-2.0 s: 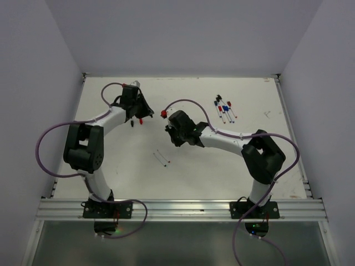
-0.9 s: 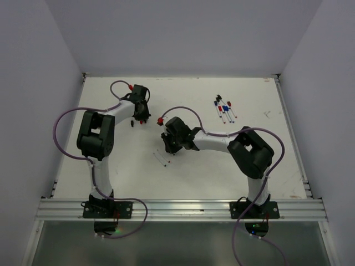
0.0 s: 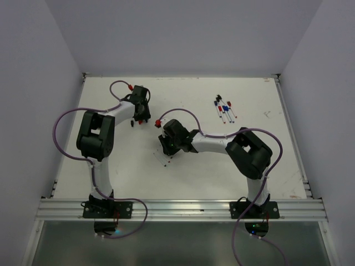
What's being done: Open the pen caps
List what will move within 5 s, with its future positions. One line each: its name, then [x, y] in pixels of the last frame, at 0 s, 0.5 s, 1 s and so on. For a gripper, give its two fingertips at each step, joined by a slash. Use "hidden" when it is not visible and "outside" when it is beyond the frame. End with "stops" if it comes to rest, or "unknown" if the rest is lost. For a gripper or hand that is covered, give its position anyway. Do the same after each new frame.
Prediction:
robot's left gripper: [142, 119]/[147, 118] [141, 120]/[148, 118] [142, 120]/[149, 118] [144, 120]/[151, 119] [144, 120]/[151, 118] [145, 118]/[152, 116] [134, 95]/[140, 92] [130, 96]/[136, 93] [131, 97]/[137, 95] [138, 101]/[144, 98] [146, 102]/[152, 100]
robot's right gripper: [164, 152]/[166, 151] [164, 152]/[166, 150] [162, 148]/[165, 146] [153, 125]/[157, 124] [149, 124]/[153, 123] [161, 125]/[164, 125] [156, 122]/[157, 122] [146, 122]/[147, 122] [144, 124]/[144, 124] [182, 99]/[195, 98] [212, 103]/[220, 103]

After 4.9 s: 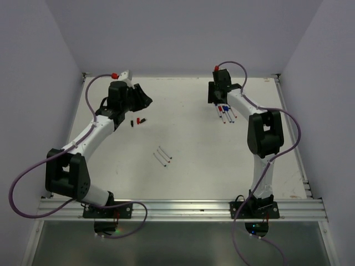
blue-tipped white pen: [218, 109] [218, 109] [217, 109] [214, 110] [189, 116] [180, 119] [178, 121] [178, 122] [178, 124] [176, 122] [174, 126]
blue pen cap: [216, 103] hidden hidden hidden [183, 110] [177, 112] [175, 114] [175, 115] [175, 117] [172, 114] [167, 112]
robot's left gripper: [145, 102]/[151, 100] [147, 103]/[153, 102] [147, 104]/[153, 102] [149, 103]/[155, 102] [168, 113]/[172, 111] [175, 113]/[179, 111] [175, 114]/[179, 112] [177, 112]/[179, 111] [179, 113]/[179, 113] [175, 112]/[176, 112] [172, 115]/[173, 115]
robot's right gripper: [211, 101]/[220, 101] [213, 111]/[220, 111] [214, 113]/[221, 113] [215, 112]/[216, 112] [192, 120]/[193, 120] [181, 122]/[182, 122] [179, 125]/[180, 124] [179, 125]/[180, 125] [176, 126]/[179, 125] [174, 125]/[174, 125] [174, 126]/[175, 126]

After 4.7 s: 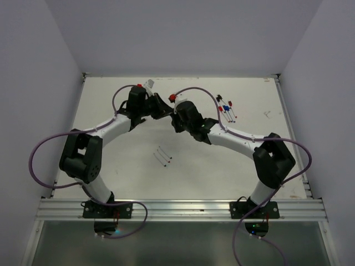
blue-tipped white pen: [175, 121] [174, 128] [173, 136] [171, 141] [171, 149] [170, 147] [168, 148] [168, 149] [167, 149] [168, 149] [173, 145]
blue pen cap: [171, 114] [165, 111] [158, 109] [152, 108] [153, 117] [152, 120] [149, 119] stops
robot's left gripper: [173, 111]/[174, 111] [173, 118]/[173, 118] [159, 108]/[160, 108] [153, 104]/[154, 104] [157, 115]/[158, 115] [152, 120]/[153, 120] [148, 117]/[151, 117] [147, 116]/[151, 117] [145, 102]/[152, 102] [141, 88]/[150, 88] [146, 93]/[154, 93]
robot's right gripper: [173, 123]/[174, 123] [174, 129]/[175, 128] [170, 135]/[171, 135] [169, 141]/[169, 141] [171, 150]/[172, 149] [169, 148]/[169, 148] [167, 149]/[167, 149] [166, 149]/[167, 149] [165, 150]/[167, 148] [165, 150]/[169, 147] [191, 113]/[205, 109]

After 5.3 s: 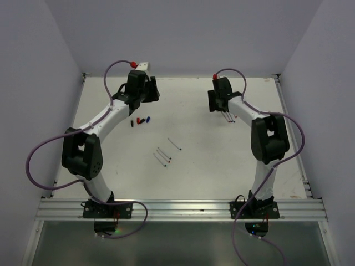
red-tipped white pen: [224, 114] [224, 114] [224, 115] [214, 118] [183, 118] [178, 120] [178, 120] [177, 118] [173, 122] [178, 130] [181, 140]
red pen cap: hidden hidden hidden [212, 111] [181, 112] [176, 113] [175, 113] [174, 110] hidden [155, 104] [159, 111]
robot's left gripper: [150, 95]/[159, 94] [156, 98]/[164, 97] [157, 98]/[164, 97] [163, 103]/[170, 103] [175, 111]/[180, 110] [177, 111]/[180, 110] [178, 110]/[179, 110] [175, 107]/[176, 107] [169, 114]/[170, 114] [154, 102]/[155, 102] [160, 110]/[160, 110]
robot's right gripper: [213, 109]/[225, 107] [220, 113]/[227, 112] [220, 115]/[226, 114] [215, 119]/[216, 119] [181, 118]/[181, 118] [178, 119]/[178, 119] [175, 121]/[178, 119] [174, 118]/[174, 118] [170, 124]/[171, 123] [176, 129]/[177, 129] [180, 138]/[181, 138]

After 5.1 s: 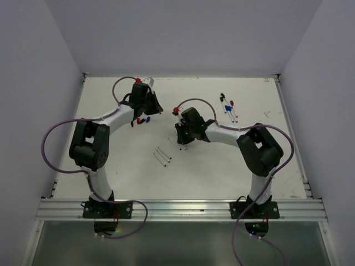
blue-tipped white pen: [175, 144] [166, 150] stops
red-tipped white pen: [181, 141] [179, 142] [172, 145] [169, 146] stops
red pen cap: [160, 112] [156, 120] [154, 118] stops
robot's left gripper: [161, 110]/[162, 110] [157, 119]/[158, 119] [154, 116]/[155, 116] [151, 116]/[156, 117] [151, 115]/[156, 115] [151, 105]/[157, 105] [151, 97]/[158, 97] [154, 100]/[161, 99] stops
robot's right gripper: [179, 141]/[180, 141] [176, 142]/[177, 141] [169, 145]/[170, 144] [167, 146]/[168, 145] [165, 147]/[168, 145] [166, 148]/[174, 143] [199, 108]/[217, 105] [220, 101]/[228, 100] [218, 98]/[223, 98] [219, 102]/[224, 101] [221, 103]/[221, 103]

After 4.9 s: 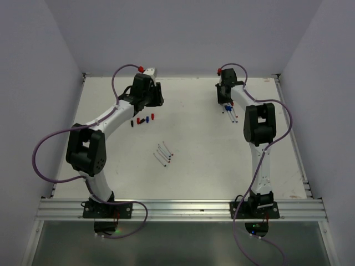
black-capped white pen: [221, 105] [214, 113] [198, 116] [188, 120] [185, 122] [182, 121] [181, 120] stops
robot's left gripper: [156, 101]/[163, 101] [164, 103]/[171, 103] [178, 113]/[182, 111] [179, 109]/[182, 107] [178, 110]/[181, 107] [175, 110]/[180, 108] [177, 109]/[179, 108] [177, 108]/[178, 108] [177, 109]/[178, 108] [177, 108]/[178, 108] [174, 108]/[175, 107]
robot's right gripper: [220, 103]/[223, 102] [219, 110]/[219, 110] [191, 113]/[191, 113] [186, 117]/[186, 117] [183, 118]/[184, 118] [180, 119]/[180, 119] [178, 115]/[179, 115] [178, 115]/[178, 115] [176, 117]/[182, 114] [179, 121]/[179, 121] [179, 121]/[179, 121]

